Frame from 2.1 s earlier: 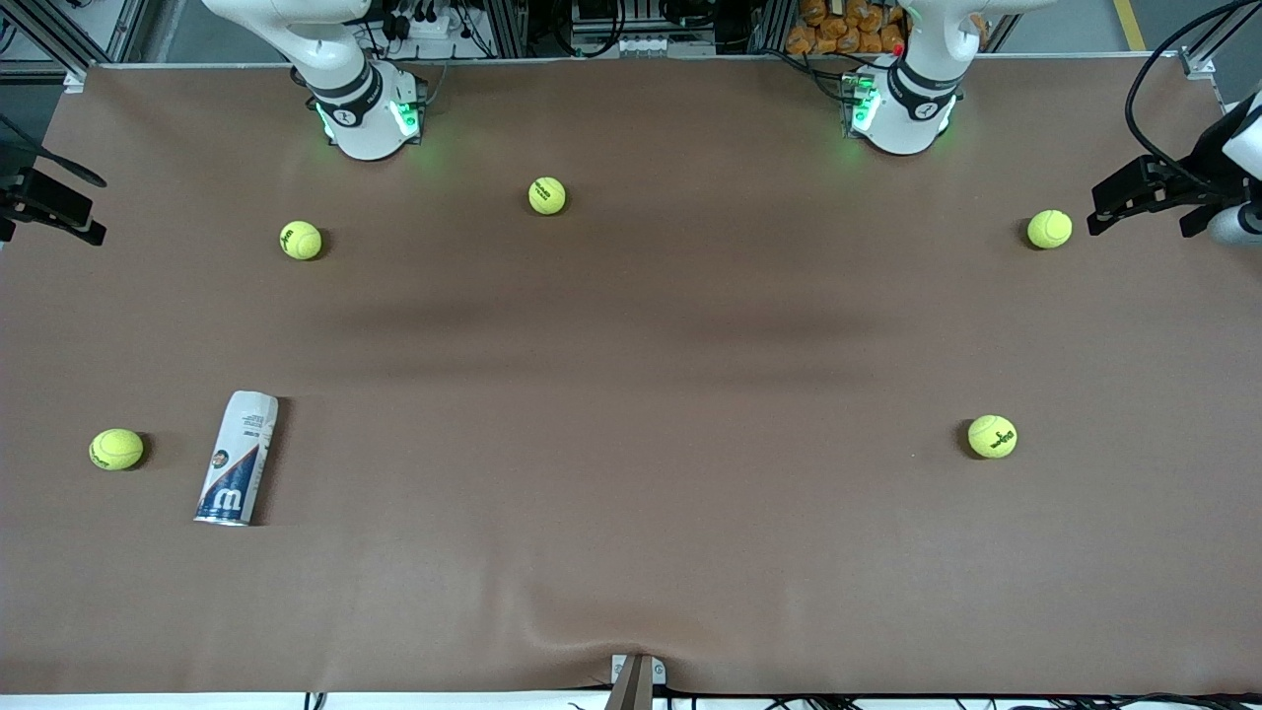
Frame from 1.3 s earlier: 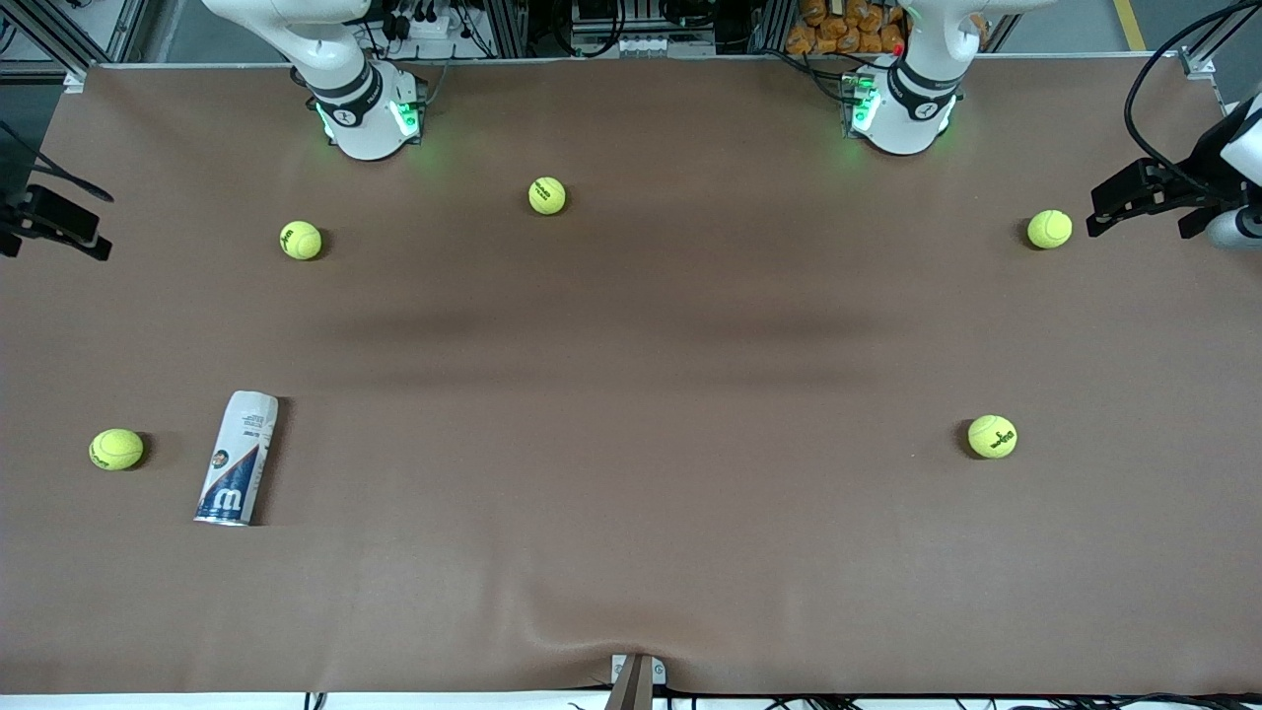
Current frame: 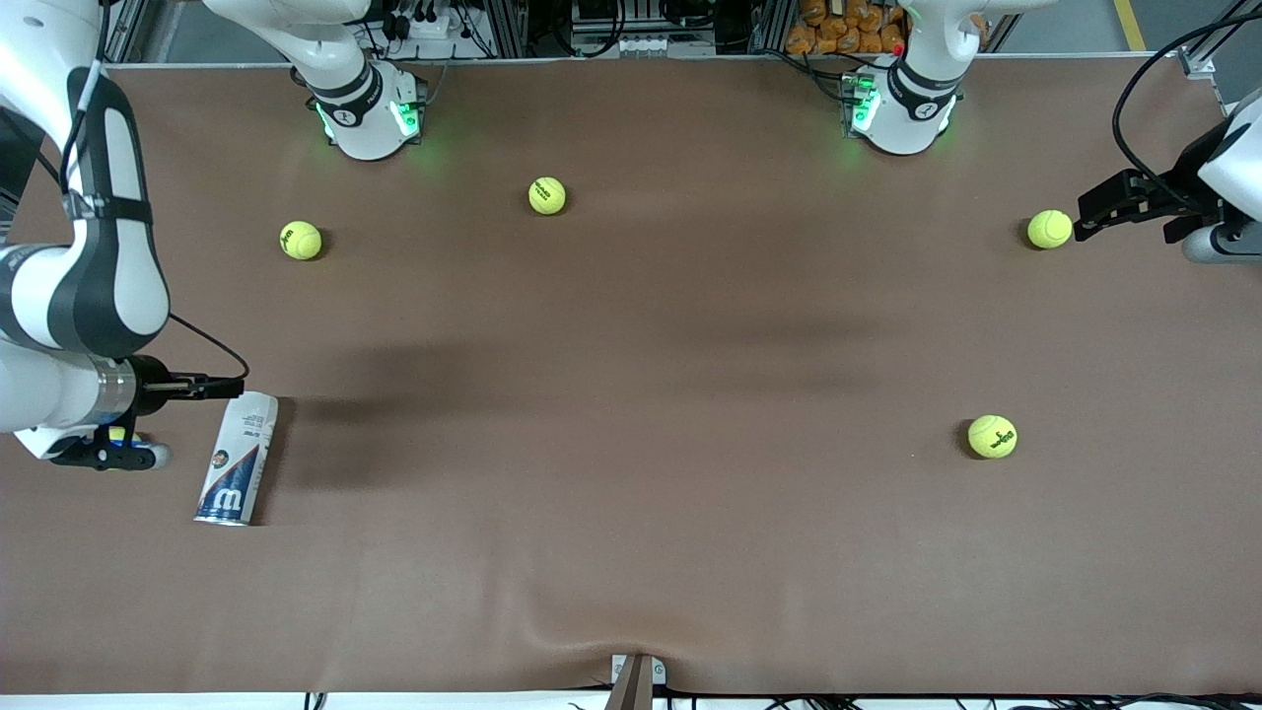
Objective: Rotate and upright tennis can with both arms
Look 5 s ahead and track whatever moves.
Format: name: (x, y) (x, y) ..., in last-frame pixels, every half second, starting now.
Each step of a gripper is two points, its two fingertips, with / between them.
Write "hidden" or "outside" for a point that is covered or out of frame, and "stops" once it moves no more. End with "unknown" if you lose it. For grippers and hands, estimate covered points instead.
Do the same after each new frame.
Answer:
white and blue tennis ball can: (237, 458) (237, 458) (237, 458) (237, 462) (240, 465) (243, 468) (246, 467) (246, 467) (246, 467) (248, 468) (286, 490)
robot's right gripper: (174, 381)/(234, 384) (184, 388)/(242, 393) (205, 420)/(261, 420) (213, 450)/(267, 443) (204, 457)/(258, 446) (205, 462)/(257, 445) (211, 474)/(260, 445) (211, 476)/(259, 447) (217, 473)/(264, 444) (223, 471)/(263, 447) (256, 496)/(291, 460)

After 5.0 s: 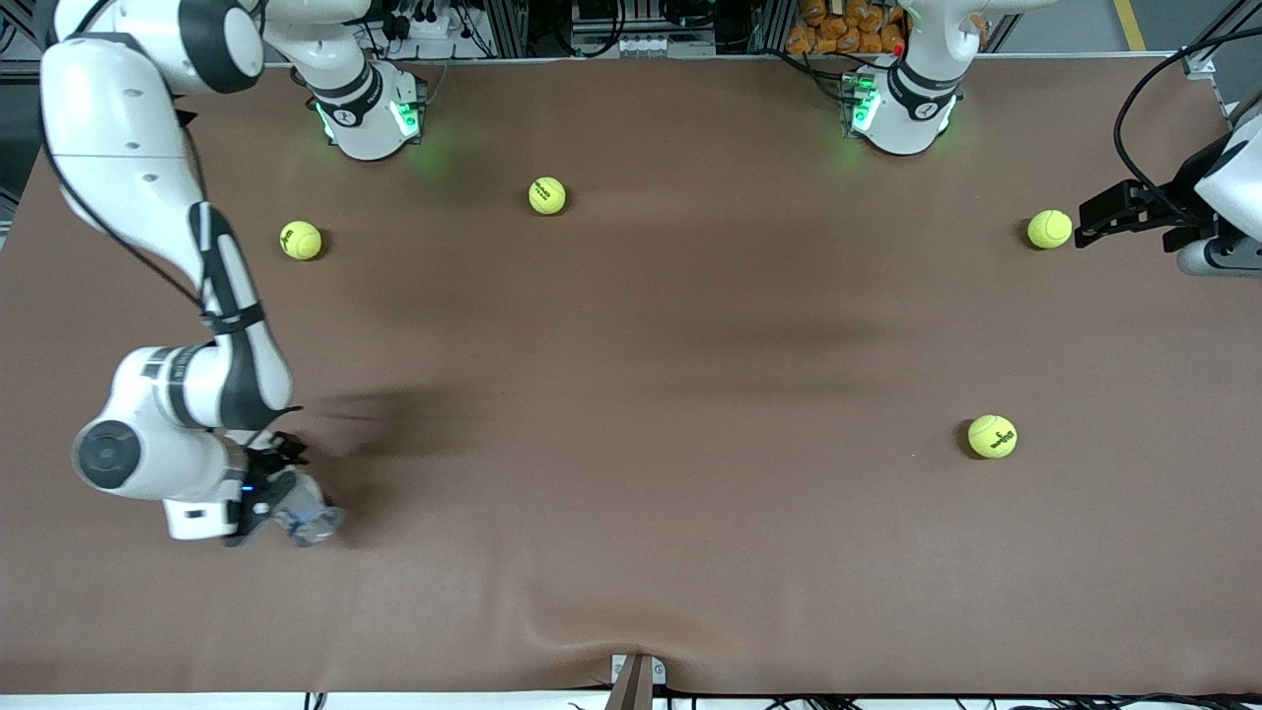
white and blue tennis ball can: (288, 491) (450, 467) (580, 399) (615, 375) (612, 384) (613, 382) (613, 357) (612, 325) (611, 311) (611, 320) (611, 328)
robot's left gripper: (1080, 241)/(1163, 244) (1078, 243)/(1160, 246) (1070, 248)/(1150, 252) (1066, 251)/(1145, 255) (1057, 255)/(1134, 259) (1017, 264)/(1083, 272) (953, 298)/(1005, 309) (902, 319)/(945, 331) (856, 320)/(897, 333) (833, 314)/(865, 323) (805, 313)/(829, 327)
robot's right gripper: (260, 498)/(295, 461) (428, 489)/(443, 441) (572, 423)/(568, 379) (611, 399)/(609, 359) (607, 412)/(605, 364) (624, 381)/(625, 330) (561, 388)/(587, 337) (408, 434)/(461, 392) (223, 413)/(291, 387) (33, 294)/(107, 286) (63, 240)/(137, 244)

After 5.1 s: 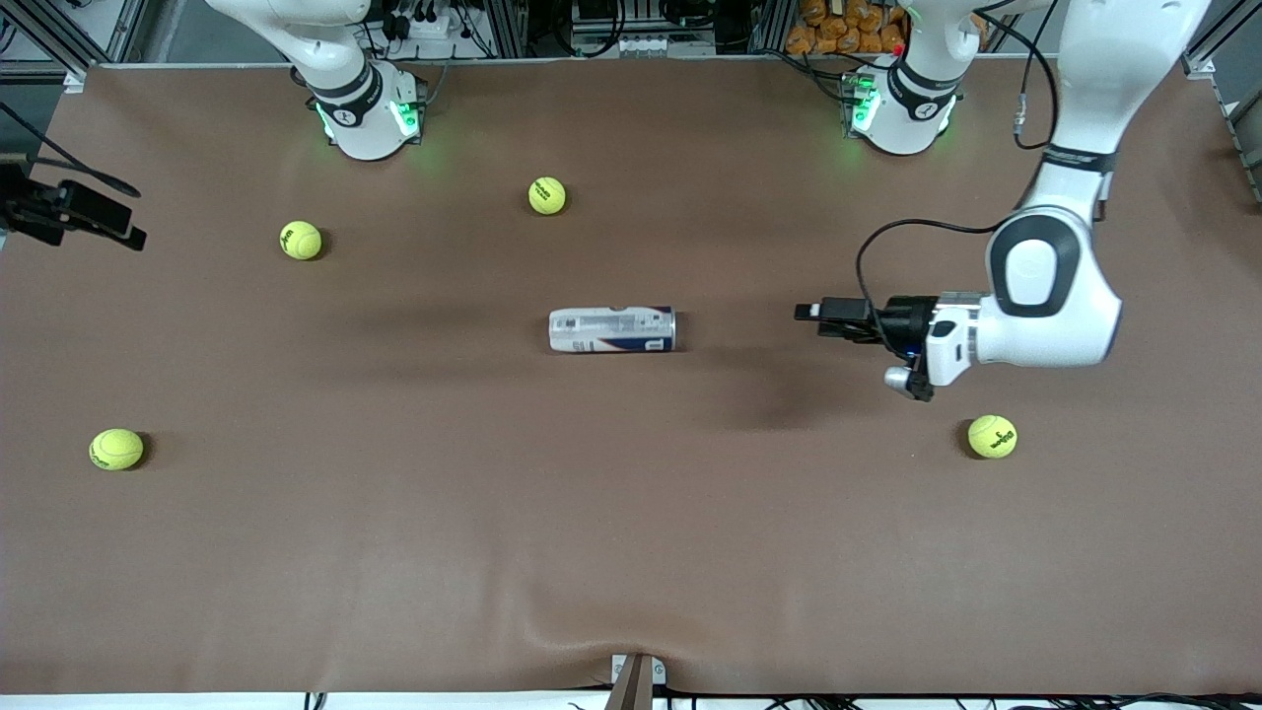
white and blue tennis ball can: (611, 329) (613, 343) (613, 349) (613, 351) (613, 352) (613, 353) (611, 353) (603, 351) (595, 350) (600, 343) (617, 331)
robot's left gripper: (794, 314)/(816, 328) (751, 331)/(767, 343) (712, 336)/(724, 347) (693, 338)/(707, 346) (673, 354)/(687, 359) (658, 353)/(672, 356) (646, 353)/(652, 354) (645, 359)/(646, 359) (625, 363)/(626, 362) (618, 355)/(620, 354) (611, 339)/(614, 338)
robot's right gripper: (59, 234)/(135, 238) (46, 216)/(127, 220) (39, 225)/(120, 229) (30, 228)/(112, 229) (38, 225)/(117, 230) (37, 211)/(115, 220) (27, 218)/(109, 226) stops

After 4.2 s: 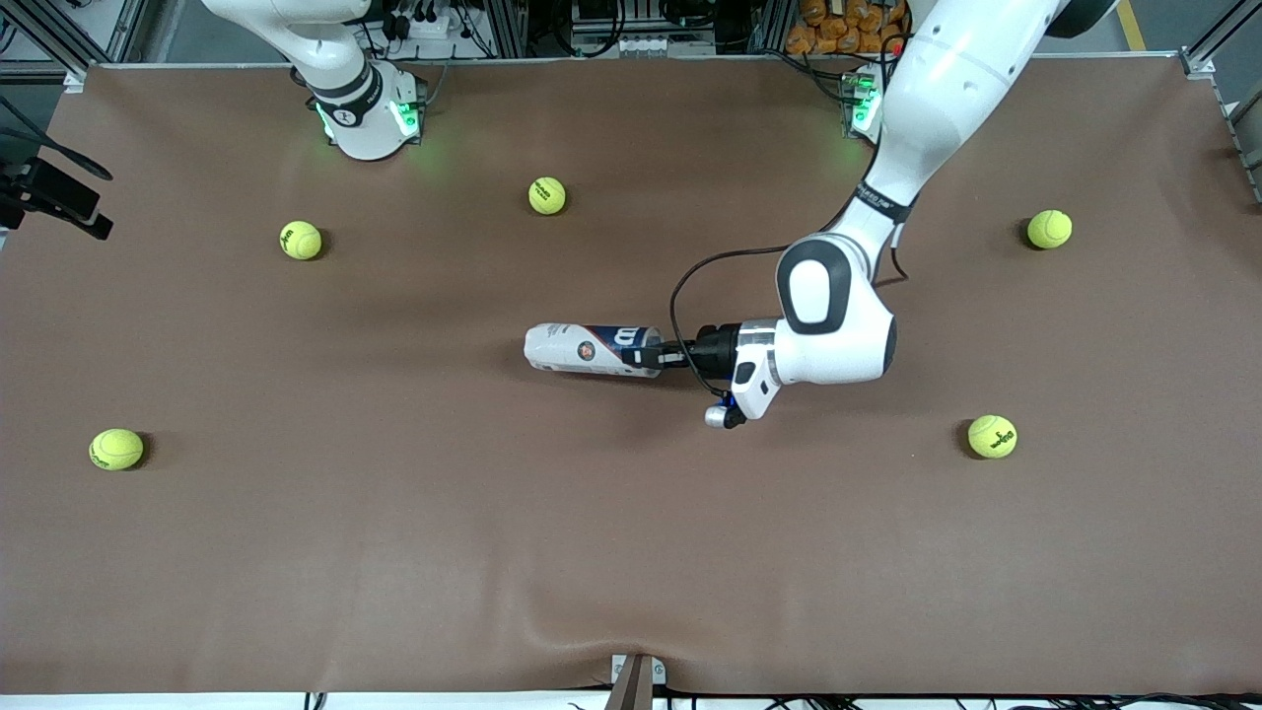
white and blue tennis ball can: (592, 349) (608, 337) (625, 325) (640, 316) (648, 316) stops
robot's left gripper: (622, 356)/(623, 356) (608, 345)/(610, 345) (625, 323)/(628, 322) (624, 311)/(626, 310) (621, 312)/(624, 311) (599, 320)/(639, 305) (609, 319)/(668, 294) (692, 335)/(760, 312) (870, 393)/(944, 381) (995, 386)/(1069, 381) (1090, 300)/(1173, 296)

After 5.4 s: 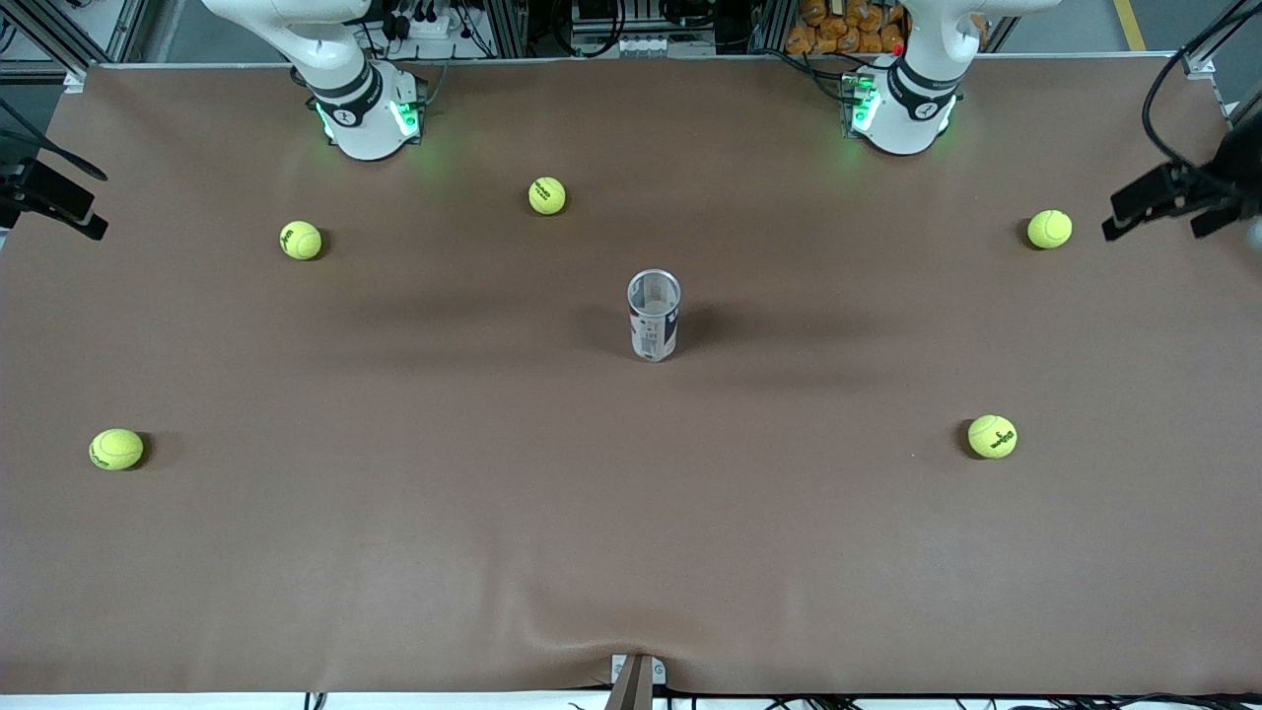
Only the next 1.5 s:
robot's left gripper: (1109, 237)/(1191, 233) (1113, 221)/(1198, 216) (1126, 224)/(1214, 221) (1143, 229)/(1230, 226)

